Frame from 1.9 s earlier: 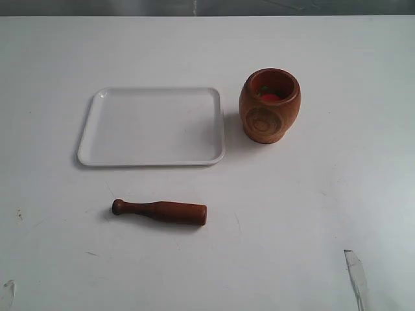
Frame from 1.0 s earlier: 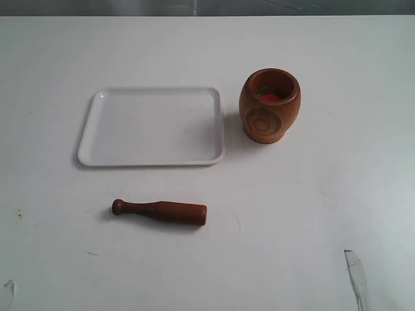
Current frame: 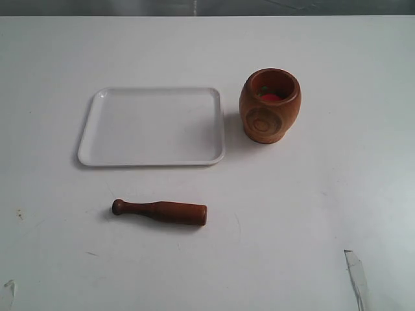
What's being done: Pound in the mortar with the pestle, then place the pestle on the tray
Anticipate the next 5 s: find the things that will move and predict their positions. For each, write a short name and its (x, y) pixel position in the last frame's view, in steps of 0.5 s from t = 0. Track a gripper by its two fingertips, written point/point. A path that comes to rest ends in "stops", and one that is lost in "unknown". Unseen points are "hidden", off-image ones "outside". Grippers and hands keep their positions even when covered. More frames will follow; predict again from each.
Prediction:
brown wooden pestle: (162, 212) (162, 212) (162, 212) (162, 212) (162, 212) (162, 212) (162, 212) (162, 210) (158, 194) (166, 132) (201, 57)
robot's right gripper: outside outside (287, 26)/(287, 26) (121, 172)/(121, 172) (131, 213)/(136, 182) (129, 222)/(136, 193) (132, 218)/(135, 199) (128, 223)/(131, 204) (130, 221)/(131, 208) (100, 106)/(107, 93) outside

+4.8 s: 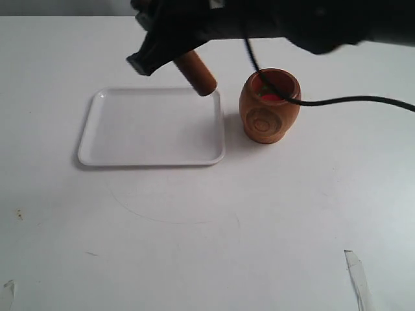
brown wooden pestle: (182, 54) (230, 63) (278, 71) (272, 69) (276, 51) (275, 50) (278, 39) (277, 47) (275, 54) (241, 46) (181, 69)
robot's right gripper: (144, 17)/(156, 4) outside (271, 47)/(284, 43) (262, 42)/(274, 37) (265, 26)/(278, 21) (265, 13)/(279, 8) (257, 45)/(270, 40) (268, 19)/(281, 13) (260, 42)/(273, 37) outside (128, 41)/(136, 28)

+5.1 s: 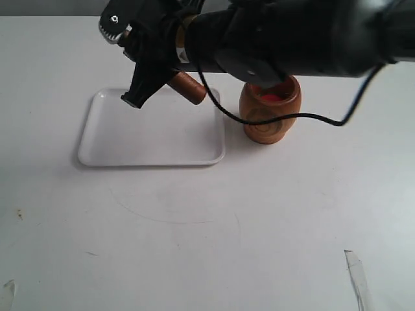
brown wooden pestle: (169, 74) (167, 108) (164, 124) (162, 131) (160, 135) stops
robot's right gripper: (131, 51)/(139, 38) (140, 93)/(146, 84) (136, 120)/(141, 110) (125, 112)/(139, 89) (158, 14)/(158, 14) (255, 11)/(255, 11) (394, 48)/(394, 48) outside outside outside outside

